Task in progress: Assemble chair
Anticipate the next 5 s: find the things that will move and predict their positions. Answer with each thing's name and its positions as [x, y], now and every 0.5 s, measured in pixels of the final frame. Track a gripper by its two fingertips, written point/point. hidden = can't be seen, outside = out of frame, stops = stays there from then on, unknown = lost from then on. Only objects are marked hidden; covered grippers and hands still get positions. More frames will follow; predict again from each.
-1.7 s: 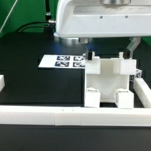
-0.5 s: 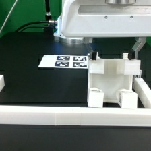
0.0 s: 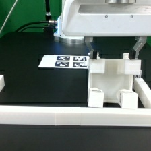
white chair assembly: [113, 80] [112, 78] [112, 79] [113, 76] [113, 74] [113, 73] [113, 73] [113, 73] [114, 74] [115, 76] [115, 77]
white cube nut with tags: [135, 75] [135, 75] [135, 75] [137, 76] [139, 76] stops
gripper: [97, 59]/[129, 59] [92, 57]/[124, 57] [94, 59]/[127, 58] [100, 54]/[133, 54] [100, 56]/[132, 56] [100, 48]/[132, 47] [100, 47]/[130, 47] [101, 44]/[131, 44] [101, 50]/[131, 49] [100, 59]/[131, 59] [101, 71]/[133, 71]

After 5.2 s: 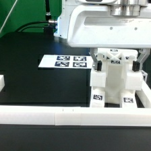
gripper: [101, 70]/[133, 71] [100, 66]/[133, 66] [103, 53]/[135, 52] [101, 50]/[132, 49] [109, 47]/[137, 46] [112, 46]/[140, 45] [116, 42]/[144, 41] [143, 45]/outside outside outside outside

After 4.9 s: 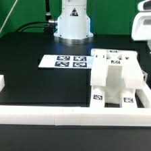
white chair assembly: [116, 78] [116, 78] [97, 76] [92, 76] [88, 75] [87, 75] [87, 75] [87, 75] [85, 75] stops
gripper: outside [145, 62]/outside [134, 64]/outside [132, 64]/outside [131, 65]/outside [132, 66]/outside [135, 68]/outside [133, 71]/outside [131, 69]/outside [128, 67]/[149, 66] [128, 63]/[150, 63]

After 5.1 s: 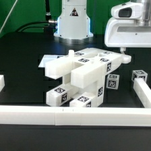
white cube nut with tags: [140, 76] [140, 76] [140, 76] [140, 76] [140, 76] [140, 76] [140, 76] [140, 76] [140, 76] [139, 76] [144, 50]
gripper: [128, 62]/outside [128, 62]/outside [129, 63]/[150, 62] [132, 62]/outside [131, 62]/outside [133, 62]/outside [134, 68]/outside [132, 72]/outside [135, 74]/[147, 78] [138, 73]/[146, 76] [144, 49]/outside

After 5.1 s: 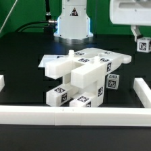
white cube nut with tags: [145, 45] [139, 41] [125, 37] [111, 37] [101, 40] [98, 42] [98, 47] [98, 50] [98, 52] [97, 54] [96, 54]
gripper: [142, 44]/outside [136, 40]/[147, 41] [112, 33]/[125, 32] [102, 37]/[114, 36] [95, 38]/[108, 37] [91, 41]/[104, 41] [90, 45]/[103, 44] [91, 48]/[104, 48] [89, 51]/[102, 51] [89, 52]/[101, 52] [81, 52]/[108, 51]

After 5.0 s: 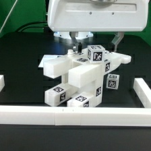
gripper: [81, 52]/[108, 51] [77, 47]/[107, 47] [77, 50]/[106, 49] [81, 52]/[106, 51] [87, 52]/[100, 52] [87, 52]/[100, 52] [89, 51]/[100, 54] [88, 51]/[104, 55] [82, 50]/[110, 54] [82, 53]/[112, 53] [80, 55]/[108, 52]

